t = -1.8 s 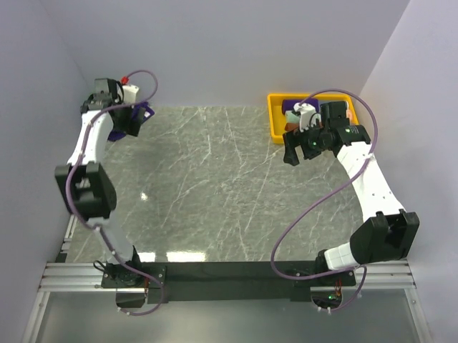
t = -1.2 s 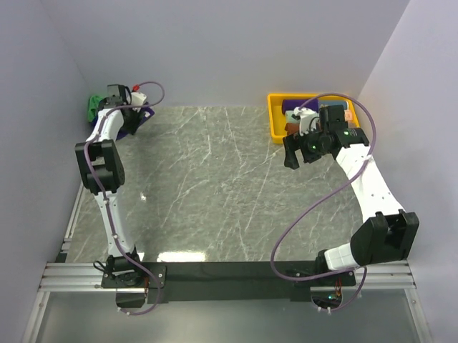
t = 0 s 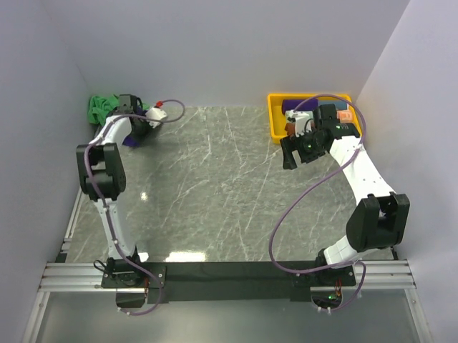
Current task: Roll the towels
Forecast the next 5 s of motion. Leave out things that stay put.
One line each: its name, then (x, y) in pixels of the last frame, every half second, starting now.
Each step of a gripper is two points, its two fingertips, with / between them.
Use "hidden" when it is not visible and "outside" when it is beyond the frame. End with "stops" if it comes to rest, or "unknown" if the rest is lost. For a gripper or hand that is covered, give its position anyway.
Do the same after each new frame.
purple towel with white tag: (134, 129) (195, 169) (206, 181) (206, 179) (206, 179) (206, 179) (208, 178) (210, 182) (213, 187) (217, 190) (217, 190)
robot's left gripper: (145, 139)/(145, 139) (217, 181)/(218, 188) (173, 154)/(180, 158) (144, 162)/(152, 160) (138, 167)/(147, 164) (132, 168)/(141, 165) (139, 163)/(147, 161) (181, 173)/(182, 173) (168, 203)/(170, 203) (166, 143)/(174, 145) (185, 153)/(192, 156)
robot's right gripper: (285, 167)/(303, 159) (280, 167)/(295, 161) (267, 177)/(275, 172) (216, 202)/(218, 195) (207, 210)/(209, 200) (205, 204)/(205, 204) (224, 169)/(224, 169) (250, 173)/(250, 173) (283, 185)/(283, 185) (294, 187)/(294, 187) (295, 187)/(295, 187)

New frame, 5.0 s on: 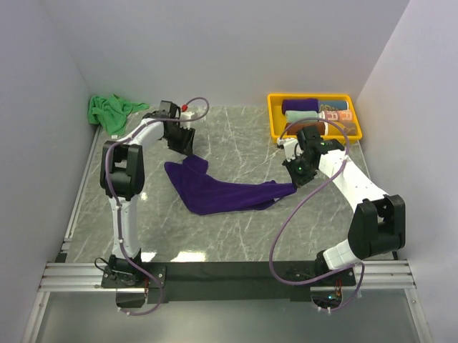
purple towel with white tag: (217, 190) (217, 190) (219, 165) (220, 140) (216, 166) (212, 194) stops
robot's left gripper: (185, 153)/(192, 155) (192, 154)/(194, 155) (184, 155)/(184, 155) (140, 104)/(140, 104) (115, 139)/(115, 139) (122, 154)/(122, 154) (122, 151)/(135, 143) (134, 173)/(139, 173) (133, 210)/(137, 211) (133, 215)/(137, 216) (134, 223)/(137, 223)
robot's right gripper: (295, 187)/(295, 187) (296, 187)/(296, 187) (298, 184)/(298, 184) (308, 138)/(308, 138) (316, 153)/(316, 153) (302, 161)/(302, 161) (289, 149)/(301, 144) (283, 191)/(287, 188) (281, 224)/(283, 222) stops

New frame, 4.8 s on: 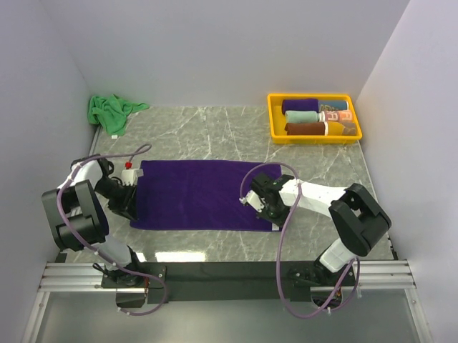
robot's left gripper: (134, 219)/(137, 219) (133, 227)/(134, 227) (129, 227)/(132, 227) (127, 176)/(132, 176) (129, 164)/(134, 164) (129, 163)/(135, 161) (127, 159)/(134, 157) (138, 159)/(144, 159) (142, 160)/(146, 160) (145, 163)/(146, 164) (144, 146)/(144, 146)
robot's right gripper: (282, 227)/(283, 225) (285, 225)/(286, 224) (285, 226)/(287, 221) (272, 183)/(277, 177) (278, 167)/(282, 165) (278, 163)/(282, 161) (277, 165)/(280, 163) (278, 164)/(278, 164) (278, 162)/(278, 162) (278, 162)/(278, 162) (283, 145)/(283, 145)

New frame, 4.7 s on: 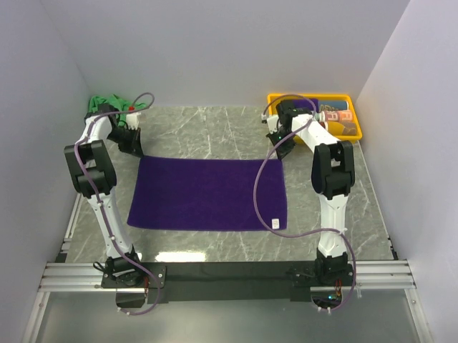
purple towel with white tag: (208, 194) (212, 180) (213, 175) (213, 178) (213, 182) (213, 186) (213, 188) stops
robot's left gripper: (144, 156)/(144, 156) (144, 142)/(144, 142) (143, 142)/(143, 142) (141, 146)/(141, 146) (136, 156)/(136, 156) (139, 174)/(139, 174) (138, 181)/(138, 181) (136, 186)/(136, 186) (137, 198)/(137, 198) stops
robot's right gripper: (280, 159)/(280, 159) (284, 138)/(284, 138) (286, 143)/(286, 143) (286, 146)/(286, 146) (285, 150)/(285, 150) (286, 165)/(286, 165) (287, 170)/(287, 170) (288, 180)/(288, 180) (285, 189)/(285, 189) stops

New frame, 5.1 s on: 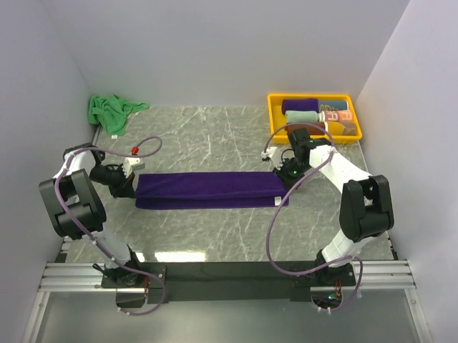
purple towel with white tag: (213, 190) (213, 190) (213, 190) (214, 191) (218, 190) (218, 190) (219, 190) (228, 190) (223, 190) (217, 190) (214, 190)
robot's left gripper: (135, 196)/(135, 196) (134, 198)/(136, 202) (142, 187)/(143, 190) (146, 203)/(148, 205) (141, 162)/(154, 175) (93, 127)/(122, 134) (87, 134)/(116, 136) (91, 138)/(118, 137) (101, 148)/(125, 144) (101, 154)/(125, 148) (100, 156)/(125, 151)
robot's right gripper: (286, 190)/(286, 190) (287, 195)/(289, 191) (278, 194)/(279, 192) (284, 202)/(285, 201) (290, 186)/(298, 181) (293, 185)/(299, 184) (292, 187)/(294, 187) (304, 185)/(304, 185) (276, 185)/(276, 185) (250, 184)/(250, 184) (235, 184)/(235, 184)

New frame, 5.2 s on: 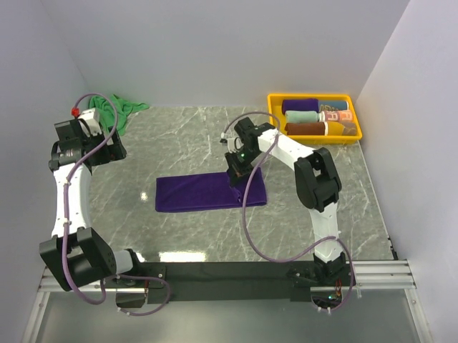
purple towel with white tag: (213, 190) (211, 190) (210, 191) (210, 191) (206, 191) (205, 184) (206, 184) (206, 184) (210, 181) stops
robot's left gripper: (101, 157)/(125, 151) (101, 157)/(125, 152) (120, 170)/(135, 168) (150, 195)/(158, 194) (159, 191)/(159, 191) (164, 139)/(172, 139) (155, 158)/(165, 157) (167, 167)/(170, 167) (181, 144)/(183, 143) (171, 141)/(180, 144) (199, 203)/(201, 214)
robot's right gripper: (231, 186)/(231, 186) (225, 187)/(225, 187) (230, 175)/(234, 174) (252, 173)/(255, 171) (254, 185)/(254, 185) (244, 203)/(247, 202) (249, 189)/(252, 188) (245, 202)/(246, 202) (235, 212)/(237, 212) (245, 192)/(247, 192) (220, 190)/(222, 190)

